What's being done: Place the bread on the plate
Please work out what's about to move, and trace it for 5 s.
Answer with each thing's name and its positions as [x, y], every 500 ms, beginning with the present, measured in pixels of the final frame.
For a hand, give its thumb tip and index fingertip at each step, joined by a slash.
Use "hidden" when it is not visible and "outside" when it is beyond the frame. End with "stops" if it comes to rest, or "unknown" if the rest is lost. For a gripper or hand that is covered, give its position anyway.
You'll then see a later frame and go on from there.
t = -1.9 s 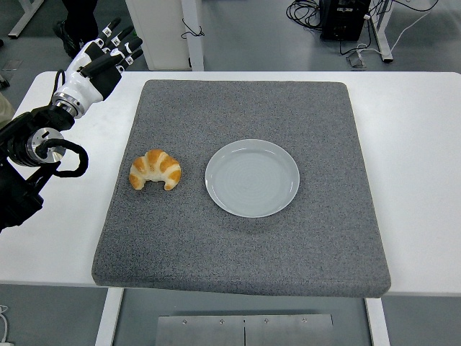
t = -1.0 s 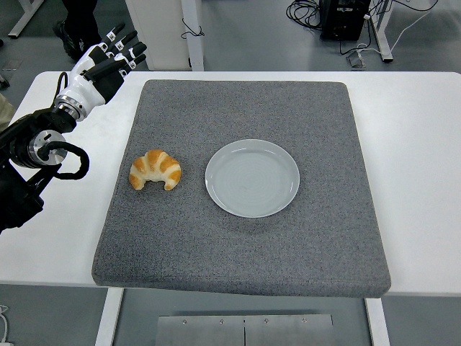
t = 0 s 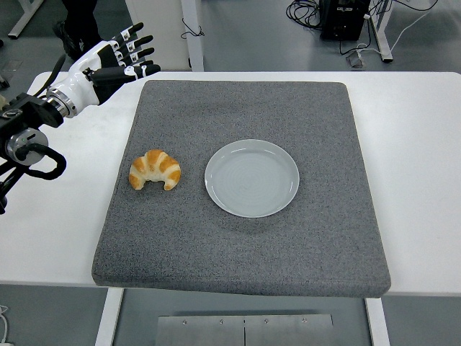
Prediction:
croissant bread: [155, 169] [155, 169] [155, 169] [155, 169] [155, 169] [156, 169] [157, 167] [158, 163] [156, 152] [148, 121] [146, 72]
white and black robot hand: [159, 68]/[142, 24] [157, 105]/[154, 34] [128, 150]/[142, 78] [145, 178]/[166, 113] [153, 187]/[174, 125] [161, 192]/[180, 133] [165, 187]/[181, 128] [166, 179]/[181, 130] [163, 166]/[176, 130] [156, 135]/[167, 107] [154, 88]/[168, 58]

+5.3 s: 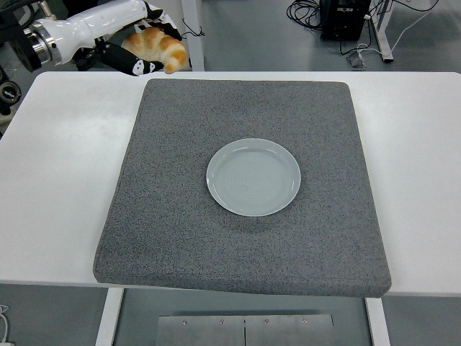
croissant bread: [155, 49] [238, 59] [285, 104] [272, 148] [254, 170] [252, 178] [252, 180] [249, 179] stops
white and black robot hand: [164, 66]/[179, 35] [244, 77]/[267, 50] [289, 121]/[316, 97] [274, 161]/[299, 145] [257, 181]/[279, 166] [254, 189]/[276, 174] [254, 191]/[277, 175] [247, 190]/[283, 161] [242, 164]/[288, 105] [246, 102]/[276, 17] [221, 51]/[213, 1]

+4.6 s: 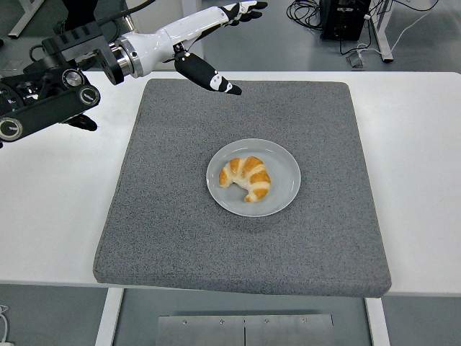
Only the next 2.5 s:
white and black robot hand: [241, 92]/[267, 4] [217, 42]/[200, 0] [178, 19]/[145, 0] [160, 38]/[136, 8] [141, 61]/[134, 19] [140, 62]/[133, 19]

